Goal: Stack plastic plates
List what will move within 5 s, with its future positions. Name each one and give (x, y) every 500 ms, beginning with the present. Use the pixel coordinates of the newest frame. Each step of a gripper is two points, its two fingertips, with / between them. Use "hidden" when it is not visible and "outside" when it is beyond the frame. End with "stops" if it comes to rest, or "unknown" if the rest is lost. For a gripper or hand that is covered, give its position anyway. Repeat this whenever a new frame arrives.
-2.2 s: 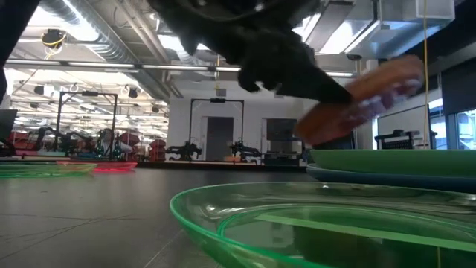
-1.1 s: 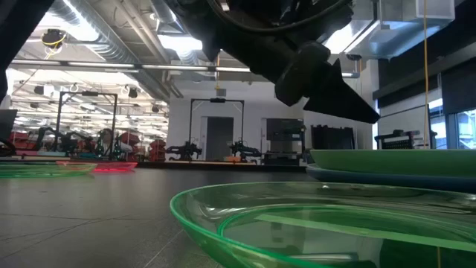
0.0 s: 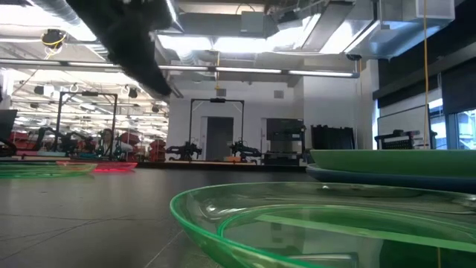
translucent pink plate: (97, 166) (97, 166) (97, 166) (96, 166) (96, 166) (126, 157) (193, 135) (271, 109) (333, 89) hidden hidden
left gripper: (169, 95)/(165, 93) (135, 144)/(134, 141) (117, 163)/(119, 161) (109, 167)/(113, 166) (107, 169)/(109, 167) (129, 156)/(130, 155) (187, 133)/(186, 132) (258, 108)/(256, 106) (317, 90)/(314, 88) (327, 100)/(323, 97) (337, 109)/(333, 107)

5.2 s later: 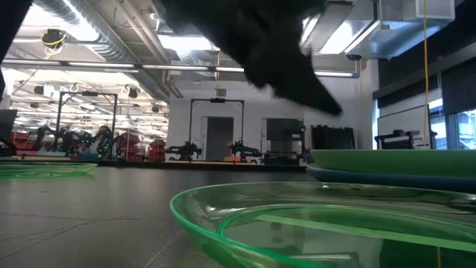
translucent pink plate: hidden hidden hidden hidden hidden hidden hidden hidden (330, 119) (342, 114) (382, 122)
left gripper: (341, 112)/(336, 110) (247, 74)/(249, 65) (229, 89)/(233, 80) (228, 89)/(233, 80) (226, 97)/(231, 86) stops
right gripper: outside outside (318, 84)/(324, 84) (314, 144)/(321, 146) (319, 159)/(329, 161) (323, 167)/(330, 168) (326, 168)/(329, 169) (323, 152)/(326, 153) (321, 104)/(324, 105) (347, 86)/(351, 87) (396, 94)/(401, 96)

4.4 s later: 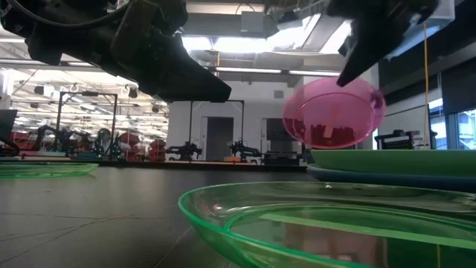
translucent pink plate: (334, 112) (374, 120) hidden hidden hidden hidden hidden hidden hidden hidden hidden
translucent green plate: (345, 228) (345, 228) (345, 228) (345, 228) (345, 228) (345, 228) (347, 228) (359, 210) (380, 116) (378, 64) (381, 106)
right gripper: (338, 84)/(341, 86) (387, 92)/(391, 94) (393, 104)/(398, 106) (372, 118)/(378, 120) (351, 133)/(358, 135) (327, 156)/(338, 161) (333, 191)/(355, 198) (332, 178)/(343, 183) (318, 91)/(332, 100) (335, 44)/(343, 50) (361, 79)/(366, 81)

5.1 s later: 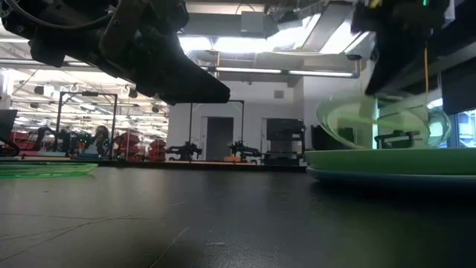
translucent green plate: (384, 124) (404, 147) (421, 154) hidden hidden hidden hidden hidden hidden hidden hidden
translucent green plate: (42, 170) (42, 170) (42, 170) (42, 170) (42, 170) (42, 170) (42, 170) (63, 164) (116, 150) (173, 134) (241, 111)
left gripper: (225, 100)/(230, 91) (225, 100)/(230, 91) (225, 100)/(230, 91) (224, 100)/(229, 91) (197, 99)/(201, 92) (120, 119)/(125, 115) (62, 163)/(67, 160) (74, 170)/(77, 168) (106, 149)/(108, 147) (144, 128)/(147, 126) (207, 108)/(210, 105)
right gripper: (365, 93)/(370, 95) (383, 141)/(388, 143) (400, 151)/(406, 153) (384, 153)/(394, 156) (367, 128)/(374, 131) (342, 88)/(345, 91) (341, 82)/(344, 86) (341, 82)/(344, 86) (341, 82)/(344, 86) (339, 76)/(343, 79) (334, 44)/(337, 48)

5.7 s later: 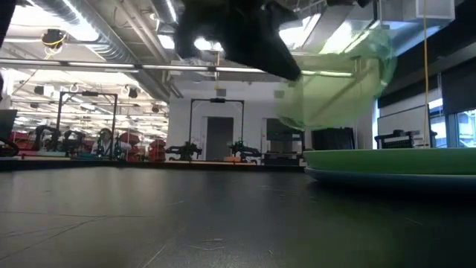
translucent green plate: (337, 79) (382, 103) hidden hidden hidden hidden hidden hidden hidden hidden hidden
left gripper: (297, 79)/(299, 74) (347, 114)/(352, 108) (358, 128)/(362, 118) (301, 95)/(307, 87) (222, 70)/(226, 64) (164, 74)/(167, 69) (138, 72)/(140, 68) (128, 71)/(130, 67) (122, 69)/(124, 65) stops
right gripper: (326, 1)/(329, 4) (330, 7)/(334, 11) (331, 7)/(335, 11) (335, 33)/(338, 37) (344, 52)/(347, 56) (346, 56)/(353, 65) (363, 64)/(366, 69) (373, 70)/(376, 75) (379, 73)/(381, 79) stops

